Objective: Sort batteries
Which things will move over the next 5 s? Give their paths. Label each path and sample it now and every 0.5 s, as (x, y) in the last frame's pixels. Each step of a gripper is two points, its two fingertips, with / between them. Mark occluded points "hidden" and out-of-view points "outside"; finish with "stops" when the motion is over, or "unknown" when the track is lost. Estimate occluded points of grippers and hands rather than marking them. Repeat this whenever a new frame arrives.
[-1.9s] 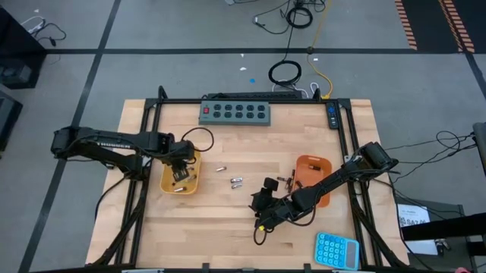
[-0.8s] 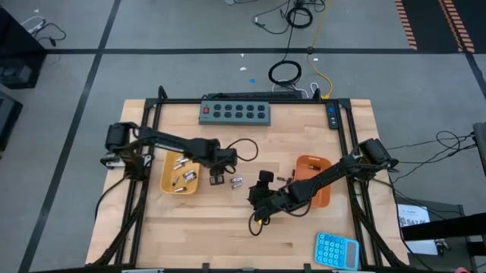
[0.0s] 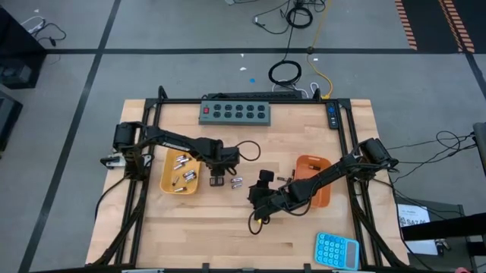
robot's left gripper: (220, 165)/(221, 170) (223, 166)/(223, 167) (199, 167)/(200, 167) (184, 164)/(186, 166) (190, 157)/(194, 163) (227, 167)/(228, 175) (236, 171)/(237, 179) (237, 174)/(238, 181) (235, 175)/(235, 176) (229, 164)/(229, 165) (192, 164)/(193, 166)
robot's right gripper: (247, 197)/(249, 188) (247, 197)/(250, 188) (248, 203)/(251, 194) (246, 205)/(249, 196) (245, 205)/(248, 196) (246, 210)/(248, 201) (252, 210)/(255, 201) (252, 209)/(255, 200) (252, 209)/(255, 200) (254, 204)/(258, 195) (252, 201)/(256, 192)

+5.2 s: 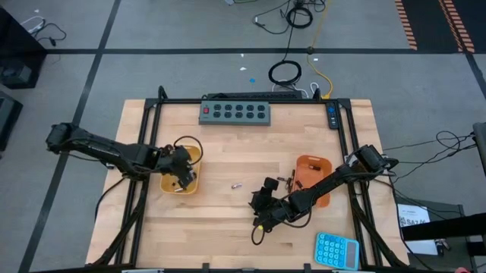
silver battery: (236, 186) (236, 186) (236, 186) hidden hidden hidden hidden hidden (186, 161) stops
robot's left gripper: (189, 164)/(192, 168) (204, 161)/(207, 169) (227, 175)/(228, 185) (238, 179)/(239, 189) (237, 183)/(237, 184) (204, 168)/(204, 168) (187, 166)/(190, 171) (207, 153)/(211, 161) (233, 170)/(235, 179) (233, 174)/(234, 183) (231, 174)/(232, 183)
robot's right gripper: (249, 202)/(251, 193) (248, 201)/(251, 192) (250, 203)/(253, 194) (253, 201)/(255, 192) (253, 201)/(255, 192) (252, 198)/(254, 189) (250, 197)/(252, 188) (260, 185)/(263, 176) (274, 179)/(276, 173) (279, 182)/(281, 174) (280, 180)/(281, 175)

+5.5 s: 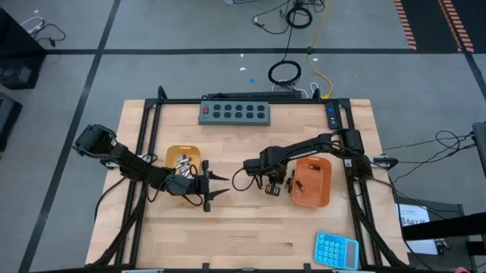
robot's left gripper: (230, 180)/(230, 189) (229, 180)/(230, 189) (230, 179)/(230, 189) (230, 180)/(231, 189) (229, 185)/(229, 195) (229, 185)/(229, 194) (229, 185)/(229, 194) (229, 185)/(229, 194) (229, 185)/(229, 194) (228, 184)/(228, 193) (228, 190)/(227, 199)
robot's right gripper: (280, 179)/(280, 178) (275, 167)/(275, 166) (309, 179)/(310, 178) (298, 179)/(302, 174) (285, 184)/(288, 174) (286, 188)/(291, 177) (288, 189)/(292, 178) (290, 189)/(293, 180) (290, 190)/(293, 181) (286, 182)/(288, 173) (314, 187)/(317, 178)

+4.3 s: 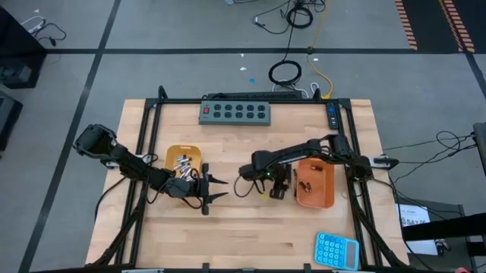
black and copper battery: (309, 187) (309, 187) hidden (309, 187) (309, 187) (311, 187) (314, 187) (318, 186) (323, 186) (325, 185) (328, 184)
black and copper battery: hidden hidden hidden hidden (309, 176) (314, 176) (320, 176) (327, 178) (330, 179) stops
black and copper battery: (304, 187) (304, 187) hidden (304, 187) (304, 187) (306, 187) (309, 187) (313, 186) stops
robot's right gripper: (289, 187)/(291, 177) (303, 188)/(305, 178) (320, 191)/(327, 173) (309, 186)/(316, 170) (289, 179)/(291, 162) (292, 174)/(291, 159) (301, 179)/(300, 164) (302, 180)/(300, 166) (300, 180)/(298, 169) (294, 181)/(293, 170) (294, 180)/(292, 171)

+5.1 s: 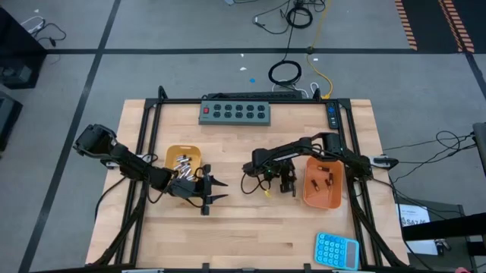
robot's right gripper: (294, 179)/(292, 171) (293, 179)/(292, 172) (293, 179)/(291, 171) (297, 174)/(297, 167) (314, 186)/(316, 179) (325, 189)/(329, 176) (320, 185)/(324, 173) (283, 187)/(287, 175) (279, 191)/(287, 182) (289, 196)/(296, 188) (290, 197)/(297, 190)

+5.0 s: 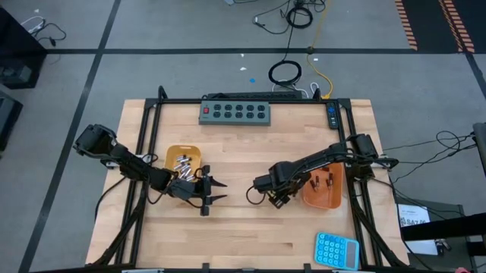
black and copper battery: (294, 192) hidden hidden hidden hidden hidden hidden hidden hidden (309, 194) (307, 193)
robot's left gripper: (227, 187)/(227, 196) (227, 187)/(227, 196) (228, 187)/(227, 196) (228, 187)/(228, 196) (228, 187)/(228, 196) (228, 187)/(228, 196) (228, 187)/(228, 196) (227, 188)/(227, 197) (225, 184)/(225, 193) (204, 158)/(207, 166) (188, 159)/(191, 167)
robot's right gripper: (290, 197)/(297, 190) (291, 199)/(297, 193) (291, 196)/(292, 195) (286, 191)/(290, 186) (285, 181)/(290, 176) (286, 181)/(287, 181) (287, 177)/(287, 177) (318, 181)/(318, 181) (316, 180)/(321, 175) (304, 158)/(307, 152) (308, 152)/(308, 149)

